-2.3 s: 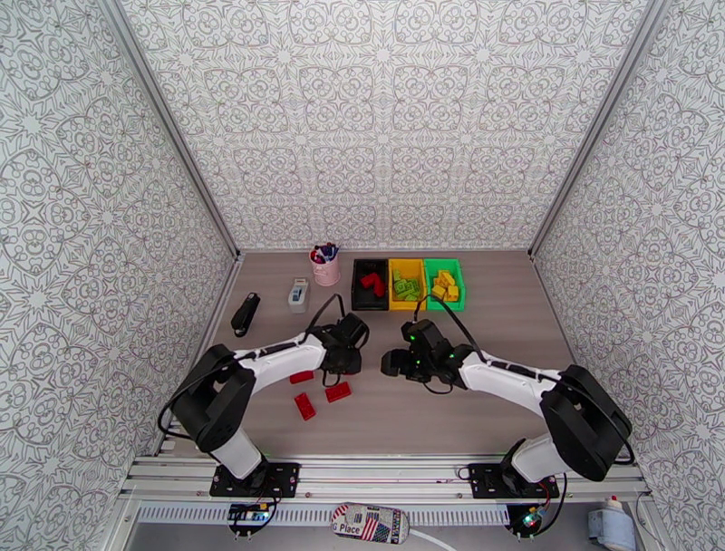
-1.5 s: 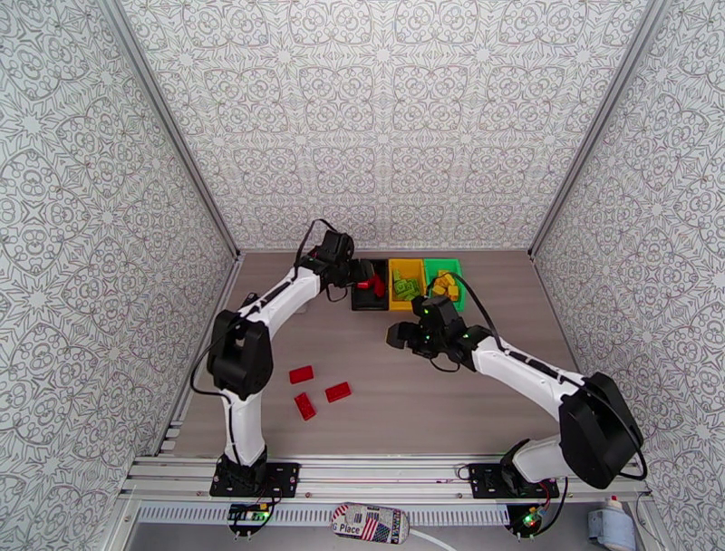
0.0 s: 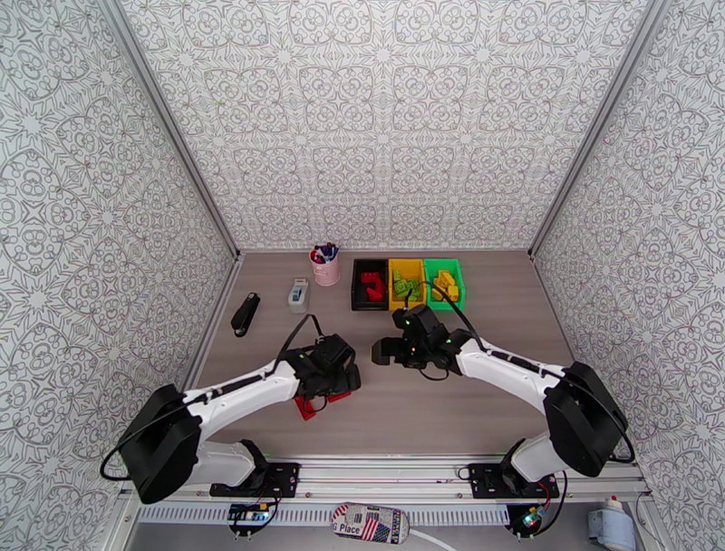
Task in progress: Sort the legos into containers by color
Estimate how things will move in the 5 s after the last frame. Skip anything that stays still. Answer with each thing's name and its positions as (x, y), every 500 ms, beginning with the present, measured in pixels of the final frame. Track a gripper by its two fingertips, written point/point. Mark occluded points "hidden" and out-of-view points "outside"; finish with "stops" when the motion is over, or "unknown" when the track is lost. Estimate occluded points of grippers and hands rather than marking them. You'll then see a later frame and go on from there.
red lego brick: (338, 392) hidden hidden hidden hidden (364, 287) stops
left gripper: (328, 376)/(355, 385) (332, 382)/(352, 391) (335, 385)/(348, 396) (341, 345)/(356, 354) (347, 305)/(364, 312) (352, 264)/(373, 270) (322, 302)/(347, 308) (292, 340)/(321, 347) (290, 362)/(318, 368) (295, 369)/(311, 376) (308, 360)/(322, 366)
right gripper: (375, 358)/(391, 339) (379, 362)/(396, 343) (381, 364)/(398, 345) (385, 353)/(404, 334) (389, 341)/(410, 324) (393, 330)/(416, 314) (377, 334)/(399, 318) (361, 339)/(382, 322) (355, 349)/(375, 331) stops

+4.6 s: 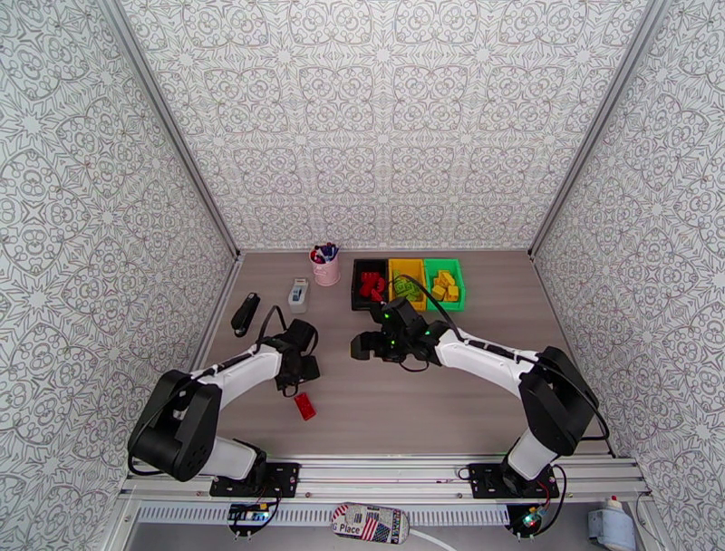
red lego brick: (305, 406) (305, 406) (305, 406) (305, 406) (305, 406) (305, 406) (305, 406) (305, 406) (304, 407) (321, 373) (349, 314)
left gripper: (297, 370)/(309, 378) (310, 357)/(325, 363) (341, 323)/(356, 328) (349, 280)/(367, 285) (345, 279)/(367, 285) (315, 327)/(341, 334) (294, 376)/(324, 379) (291, 400)/(320, 398) (294, 408)/(315, 404) (313, 373)/(329, 370) (341, 313)/(356, 313)
right gripper: (353, 351)/(374, 333) (353, 351)/(374, 333) (376, 325)/(398, 311) (395, 326)/(419, 311) (401, 329)/(426, 314) (382, 338)/(405, 322) (366, 351)/(387, 333) (364, 356)/(384, 337) (366, 359)/(387, 340) (381, 354)/(403, 336) (402, 341)/(427, 326)

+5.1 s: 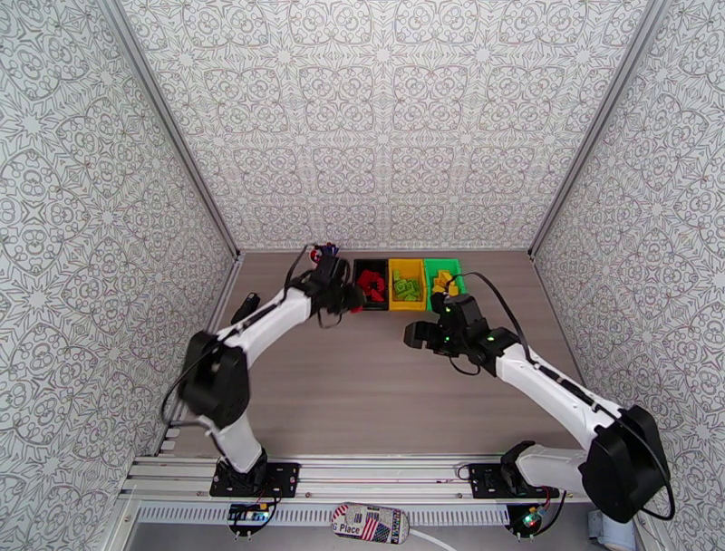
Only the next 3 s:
red lego brick: (355, 303) (367, 288) stops
left gripper: (347, 300)/(361, 302) (359, 281)/(376, 280) (336, 286)/(361, 291) (285, 289)/(319, 291) (241, 316)/(282, 315) stops
right gripper: (407, 339)/(432, 324) (411, 339)/(436, 323) (416, 328)/(443, 314) (451, 305)/(483, 298) (472, 298)/(518, 302) (473, 304)/(518, 309) (474, 310)/(518, 316)

